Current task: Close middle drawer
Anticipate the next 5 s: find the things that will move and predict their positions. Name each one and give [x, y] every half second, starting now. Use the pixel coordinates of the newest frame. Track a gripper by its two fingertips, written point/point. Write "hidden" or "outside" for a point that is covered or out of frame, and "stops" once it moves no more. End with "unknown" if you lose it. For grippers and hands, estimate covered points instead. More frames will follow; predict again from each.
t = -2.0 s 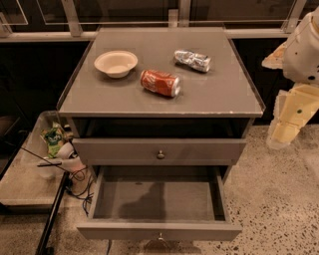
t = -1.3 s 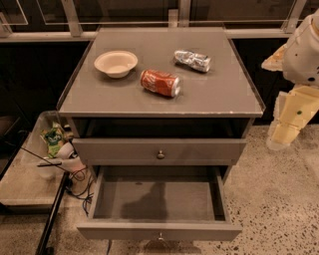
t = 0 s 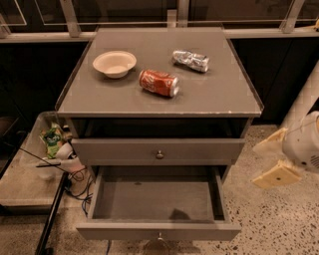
robot gripper: [253, 149]/[252, 182] [251, 169]/[251, 182] [252, 176]/[251, 183] [248, 177]/[247, 184] [237, 185]/[237, 190] [232, 195]/[231, 199] [224, 202]/[224, 206] [219, 206]/[219, 210] [216, 213]/[215, 216] [214, 221]/[213, 225] [211, 230]/[210, 234]

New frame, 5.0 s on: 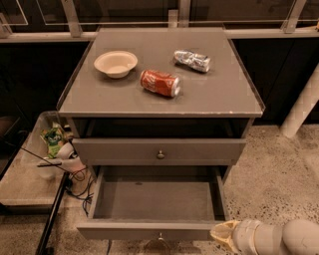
grey middle drawer with knob: [159, 204] [159, 204] [159, 204] [159, 204] [159, 204] [159, 204] [159, 203] [159, 194] [159, 186] [159, 186] [159, 182]
robot gripper: [211, 230]/[210, 234] [204, 232]/[204, 235] [197, 234]/[197, 237] [194, 236]/[193, 240] [193, 236]/[190, 244] [193, 234]/[188, 248] [194, 233]/[186, 253] [196, 220]/[189, 250] [188, 215]/[182, 235] [187, 207]/[186, 211] [186, 195]/[186, 198]

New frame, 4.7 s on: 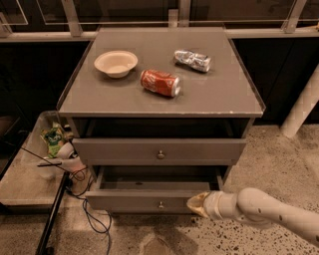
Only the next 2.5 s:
grey middle drawer with knob: [159, 186] [159, 179] [159, 176] [160, 174] stops
robot gripper: [188, 202]/[187, 205] [186, 192]/[185, 195] [186, 188]/[185, 191] [187, 186]/[186, 189] [188, 184]/[184, 193] [188, 182]/[182, 197]

